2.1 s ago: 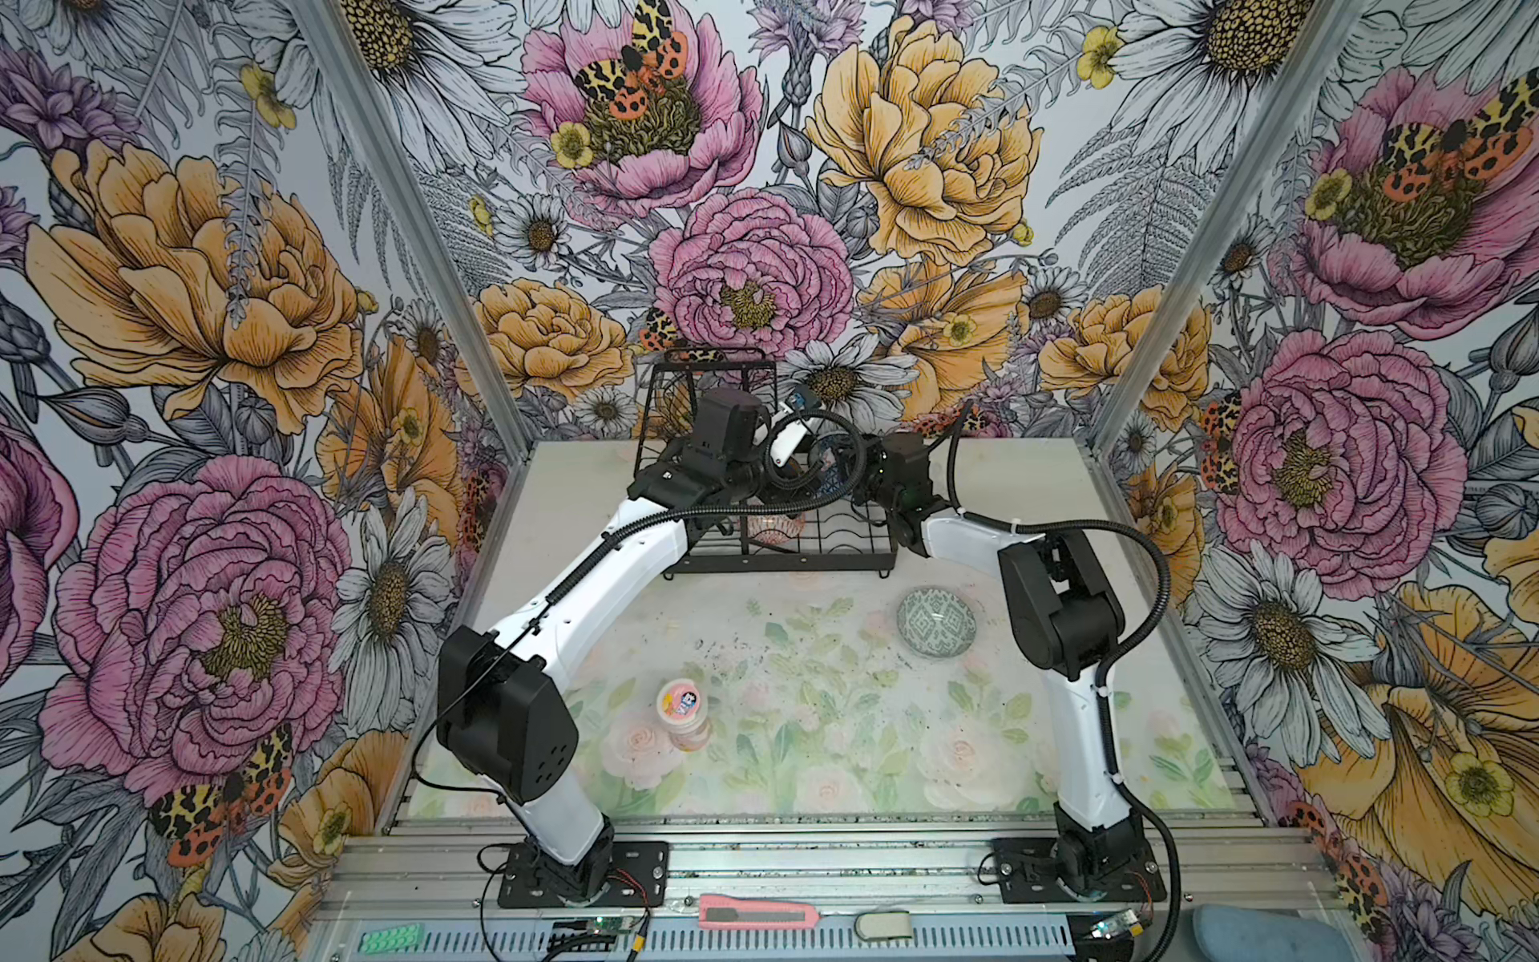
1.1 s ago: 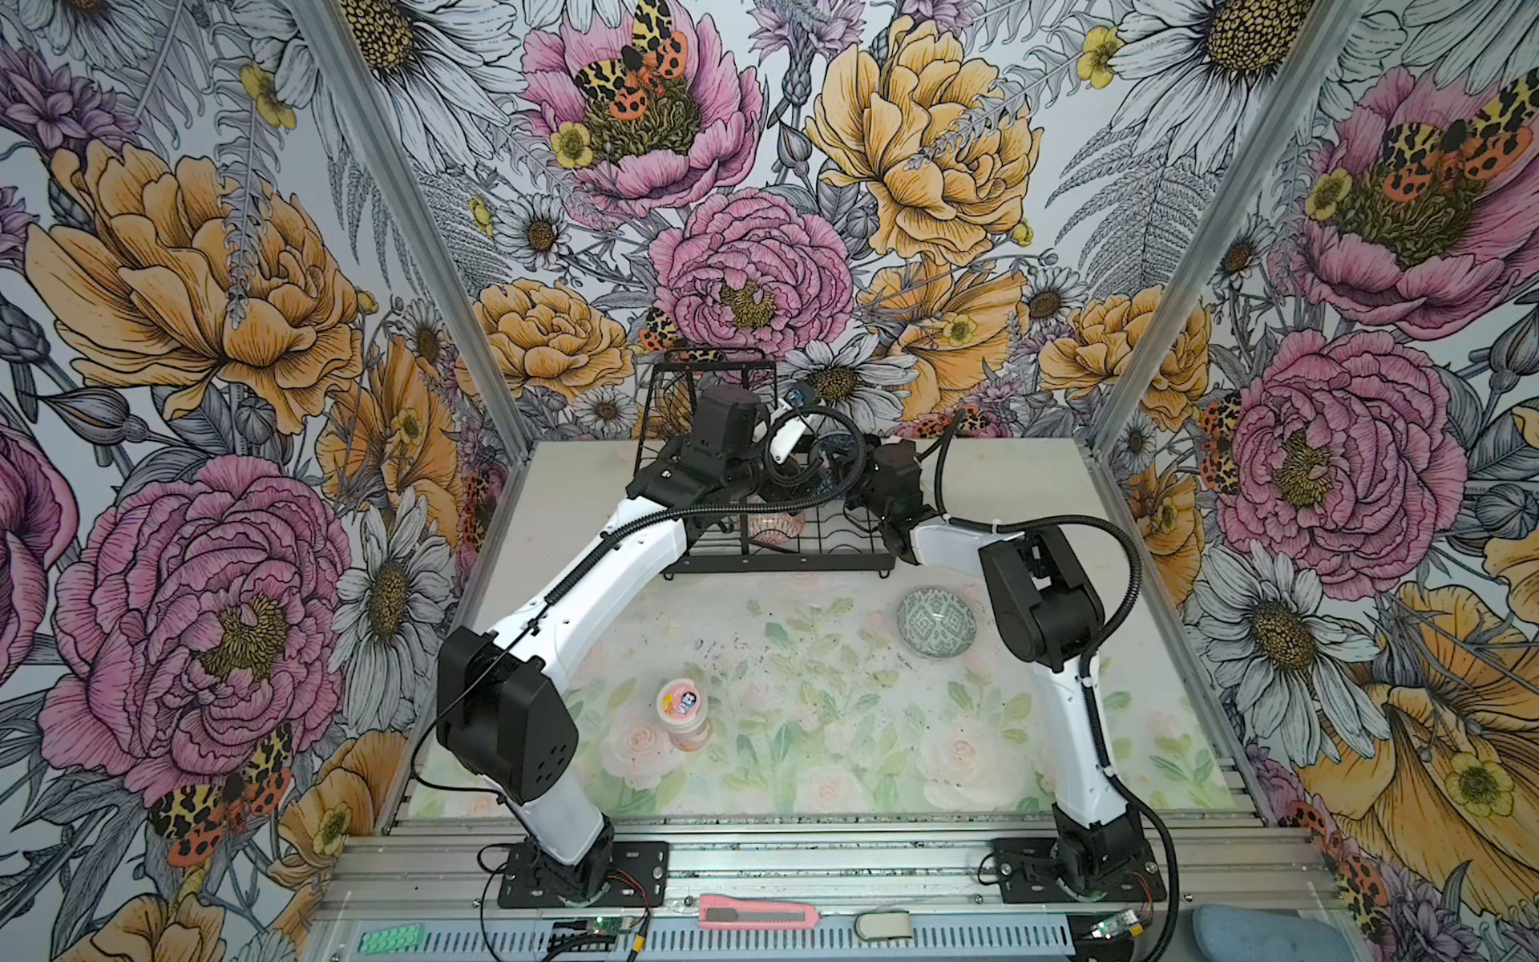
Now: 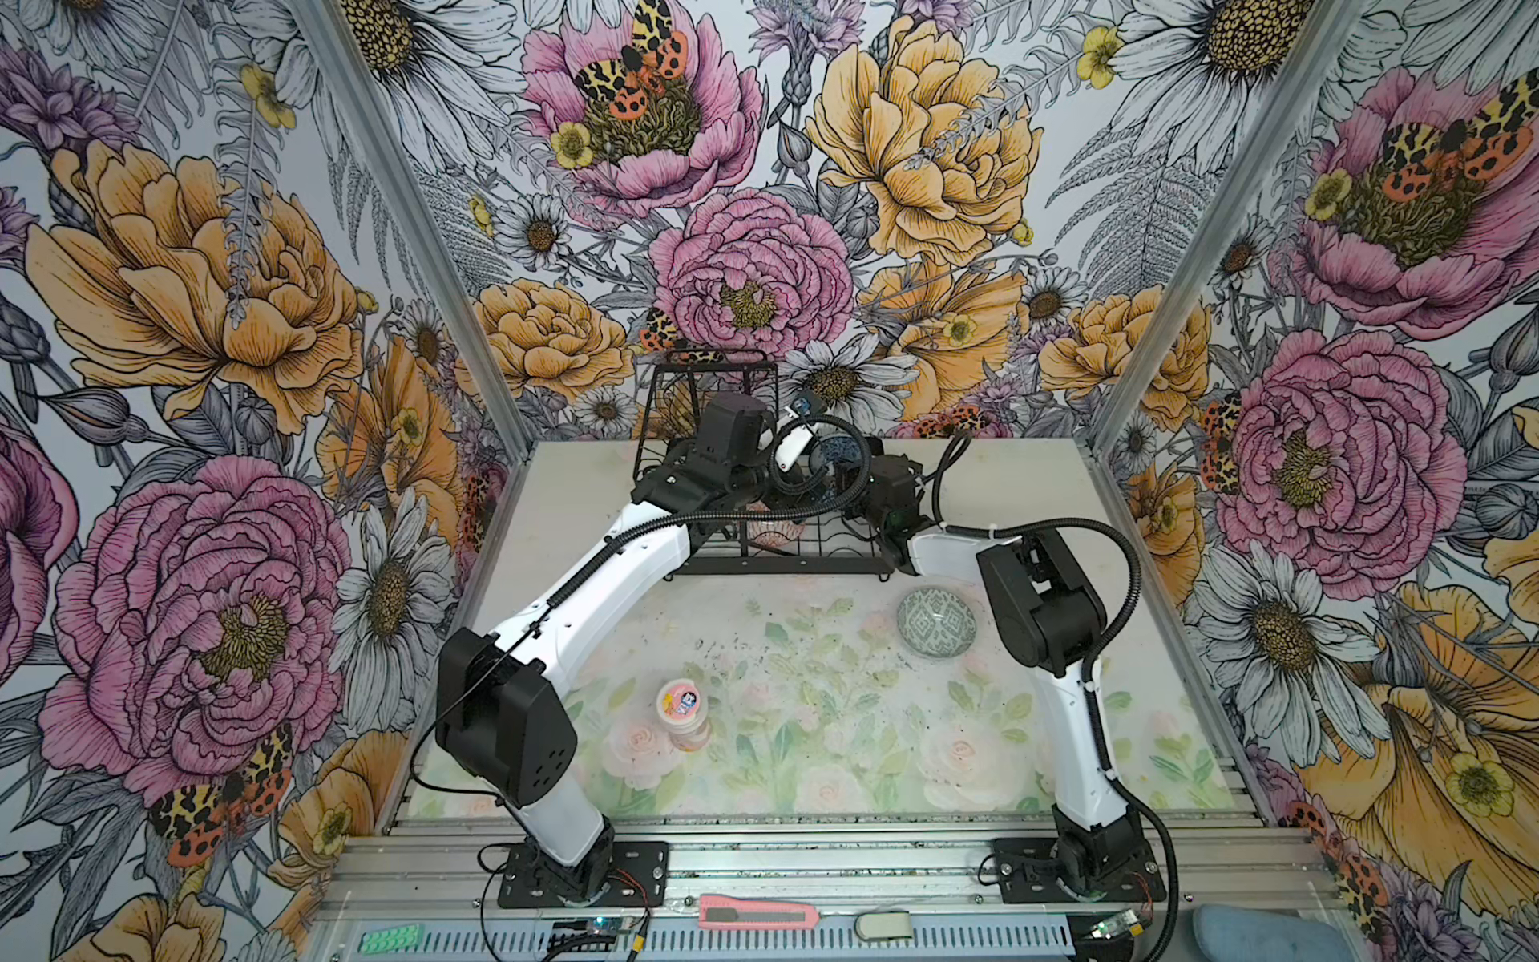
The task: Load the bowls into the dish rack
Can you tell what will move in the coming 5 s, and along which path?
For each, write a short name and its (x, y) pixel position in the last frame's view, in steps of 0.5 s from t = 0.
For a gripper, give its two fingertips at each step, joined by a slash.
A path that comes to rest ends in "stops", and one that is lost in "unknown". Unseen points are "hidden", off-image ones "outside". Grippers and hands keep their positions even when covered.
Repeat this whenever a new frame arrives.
left gripper: (810, 469)/(825, 488) (813, 470)/(827, 489) (816, 471)/(830, 491) (817, 471)/(832, 491) (818, 471)/(832, 491) (814, 475)/(828, 494) (831, 494)/(837, 515) (861, 523)/(857, 546) (905, 564)/(898, 592) (935, 595)/(925, 626) (923, 600)/(914, 628)
right gripper: (842, 486)/(839, 498) (843, 485)/(840, 498) (845, 480)/(842, 497) (848, 471)/(844, 496) (856, 458)/(849, 492) (872, 446)/(862, 485) (907, 439)/(907, 482) (945, 444)/(957, 492) (971, 486)/(992, 533) (991, 530)/(1018, 574) (993, 567)/(1024, 608)

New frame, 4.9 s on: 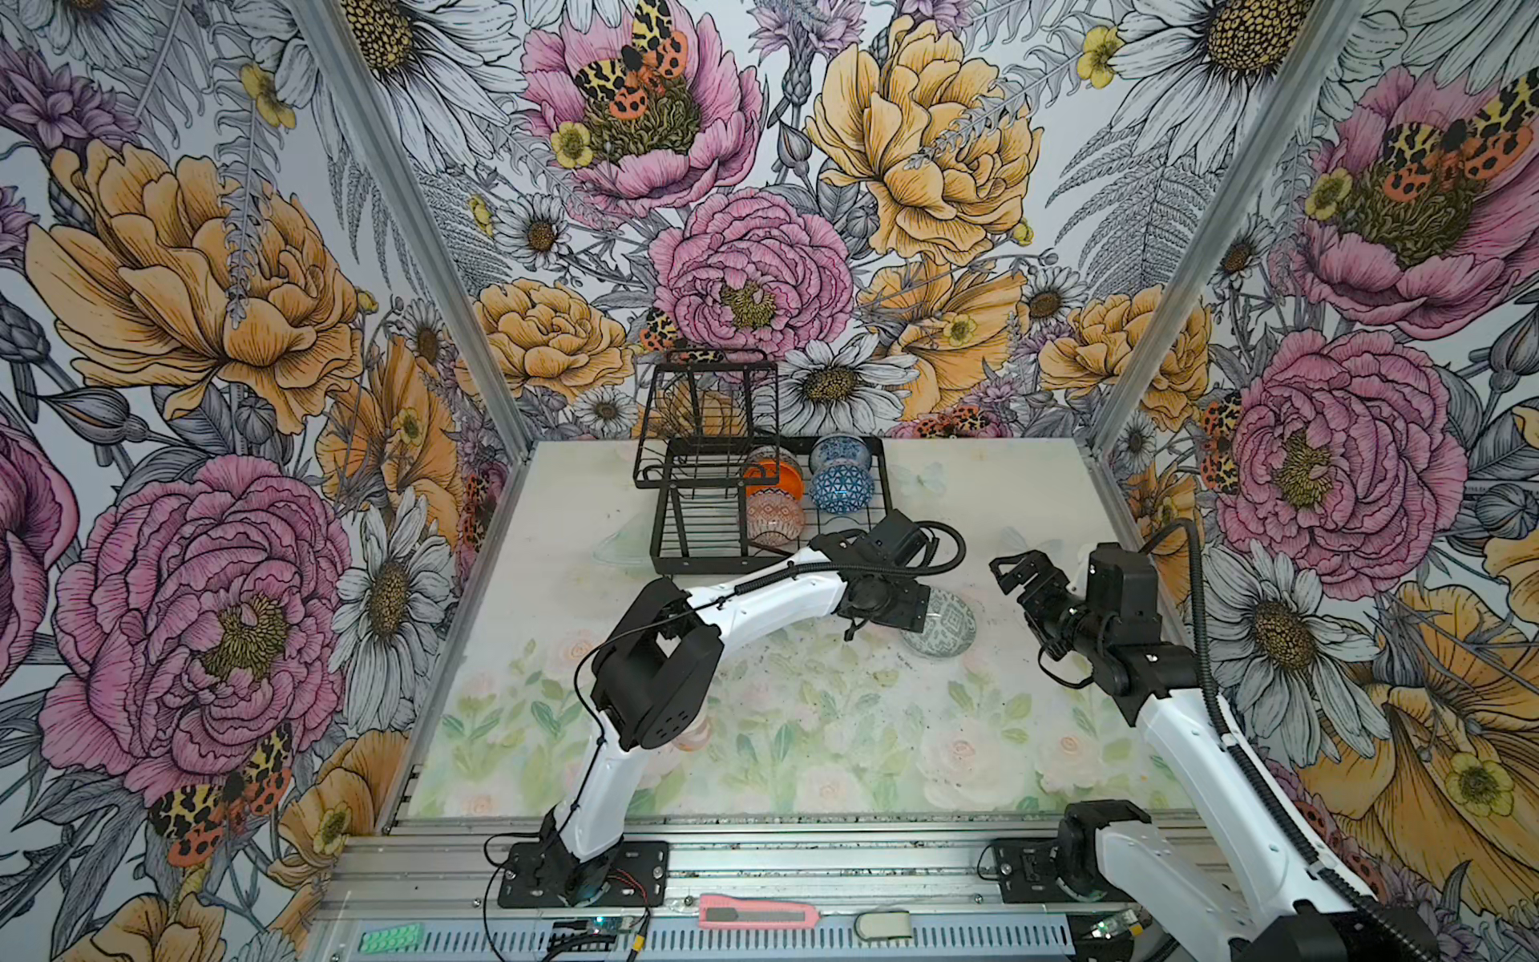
green patterned bowl: (935, 620) (935, 620) (934, 624) (933, 616) (940, 613) (943, 565) (897, 411) (899, 397) stops
left gripper: (926, 599)/(916, 628) (916, 604)/(907, 628) (915, 607)/(901, 621) (914, 604)/(902, 613) (921, 599)/(907, 608) (923, 556)/(909, 565) (878, 418)/(870, 428) (878, 411)/(880, 426) (881, 415)/(888, 427) stops
right gripper: (991, 565)/(1022, 606) (998, 572)/(1029, 613) (993, 583)/(1026, 622) (991, 582)/(1024, 625) (991, 577)/(1024, 625) (1012, 486)/(1036, 546) (1022, 339)/(1029, 404) (952, 315)/(955, 385) (930, 329)/(936, 393) (913, 350)/(917, 397) (901, 363)/(910, 388)

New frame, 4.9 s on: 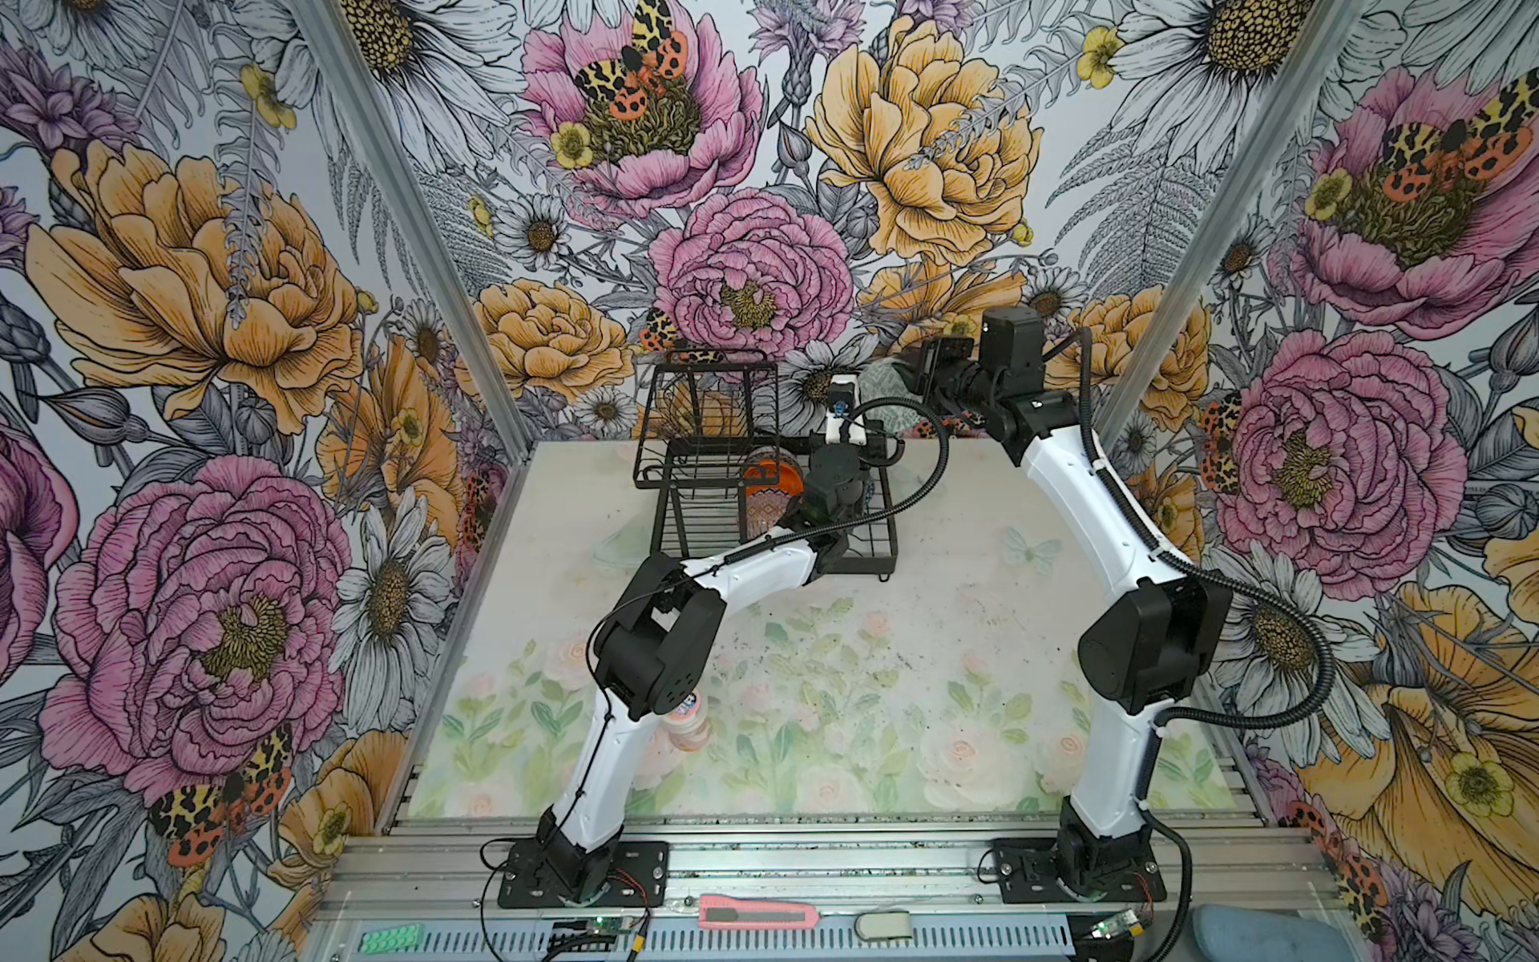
green patterned bowl: (895, 394) (902, 390) (913, 383) (927, 379) (913, 411) (867, 476) (847, 484) (840, 499) (839, 507) stops
left gripper: (880, 421)/(890, 433) (880, 413)/(903, 431) (874, 399)/(909, 423) (844, 374)/(879, 398) (809, 366)/(837, 388) (802, 390)/(824, 416) (794, 403)/(816, 431) (790, 410)/(811, 437) stops
right gripper: (899, 363)/(909, 390) (905, 362)/(913, 381) (916, 354)/(923, 369) (929, 345)/(936, 362) (911, 379)/(919, 395) (863, 449)/(870, 463) (847, 458)/(854, 472) (836, 475)/(844, 487) (832, 487)/(839, 499) (828, 496)/(835, 508) (825, 500)/(832, 512)

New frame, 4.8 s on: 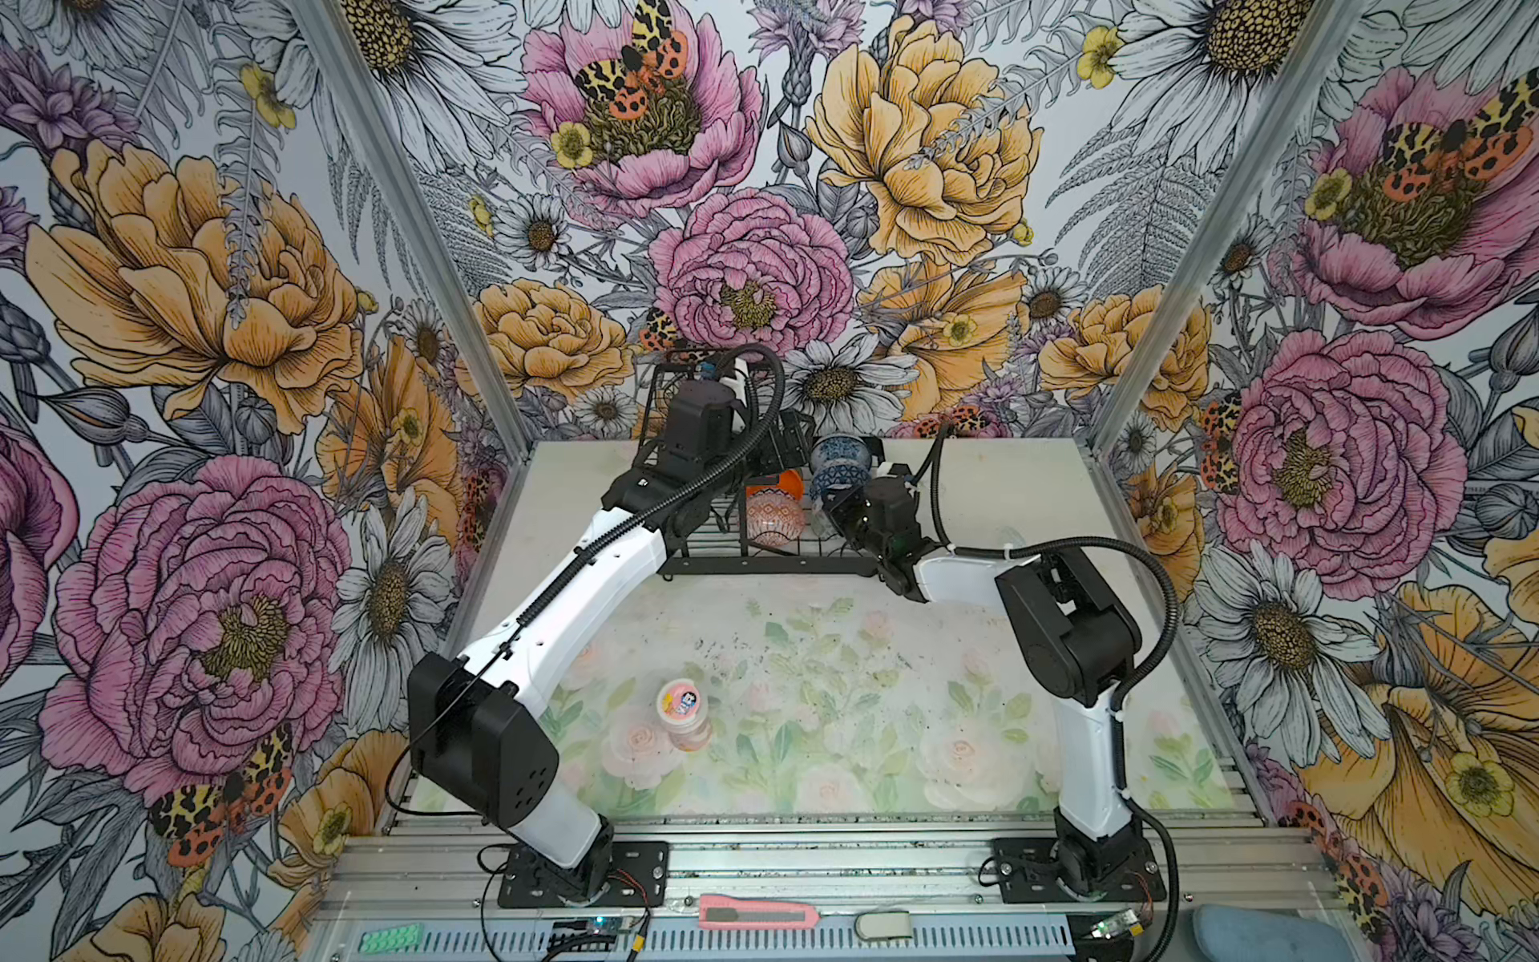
left gripper: (791, 416)/(813, 443) (789, 416)/(810, 443) (788, 416)/(809, 443) (787, 416)/(809, 443) (786, 416)/(808, 443) (786, 416)/(808, 443) (785, 415)/(807, 442) (783, 410)/(805, 437) (782, 402)/(804, 430) (757, 397)/(778, 424) (658, 418)/(680, 441)
right gripper: (825, 500)/(832, 512) (825, 500)/(832, 512) (826, 501)/(833, 513) (827, 502)/(834, 514) (827, 503)/(834, 515) (827, 503)/(834, 515) (828, 500)/(836, 515) (836, 486)/(842, 508) (852, 462)/(849, 493) (872, 436)/(868, 470) (929, 428)/(925, 458)

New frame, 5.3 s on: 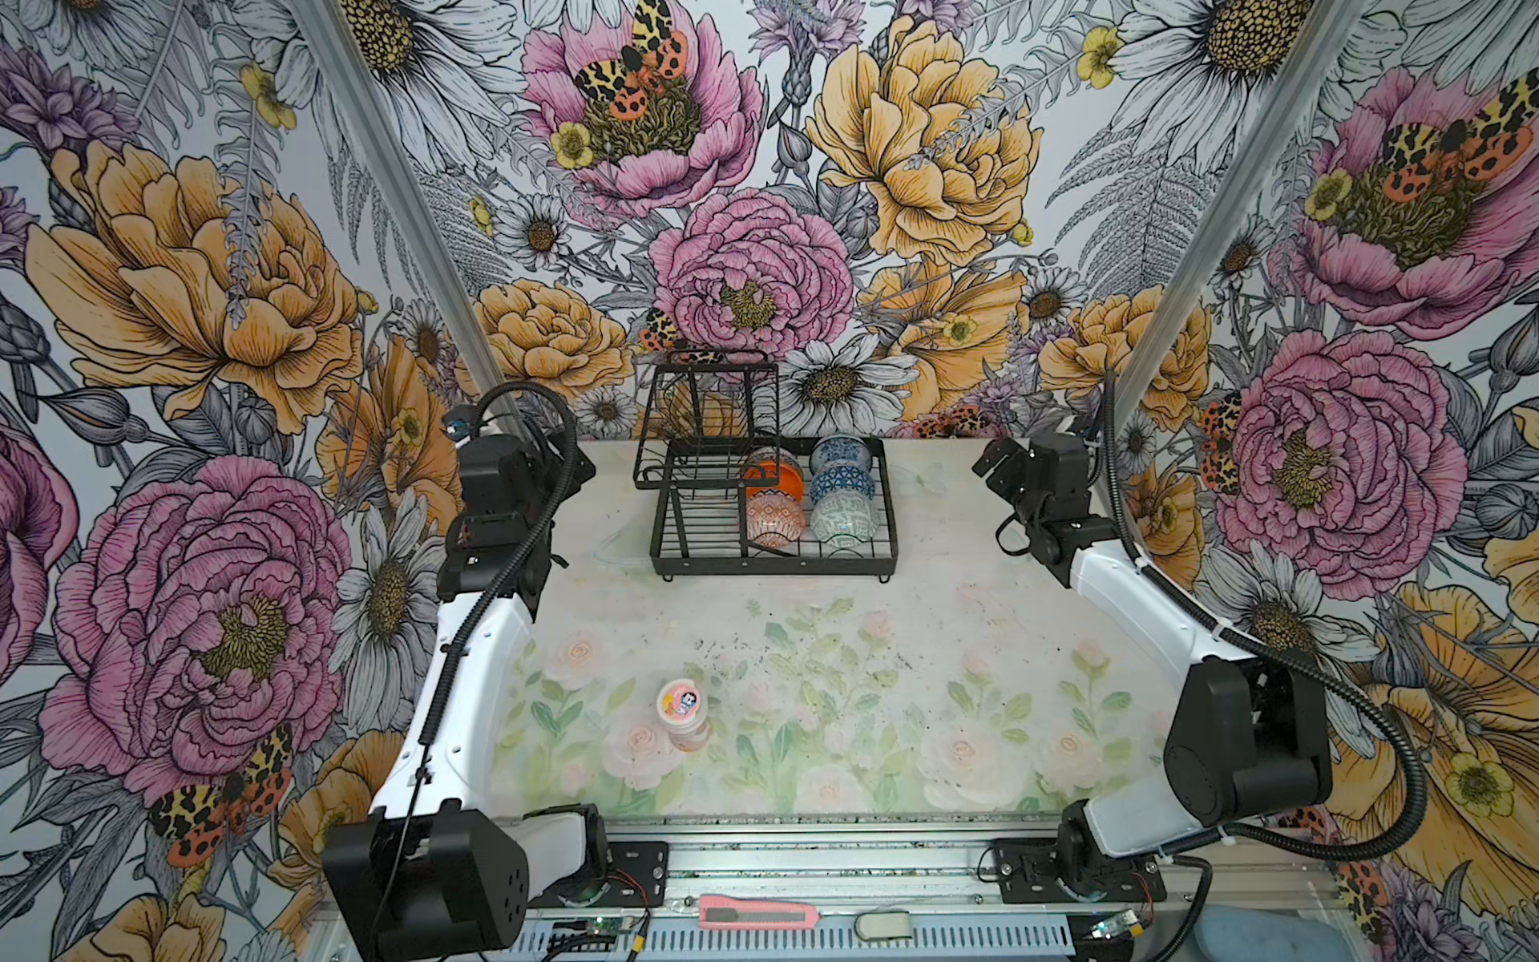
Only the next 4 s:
left gripper: (565, 450)/(589, 471) (539, 589)/(570, 599) (551, 599)/(589, 604) (580, 572)/(618, 563) (586, 564)/(627, 554) stops
right gripper: (988, 443)/(979, 471) (1032, 507)/(1022, 534) (1032, 517)/(1020, 546) (1017, 551)/(1046, 560) (1010, 552)/(1044, 562) stops

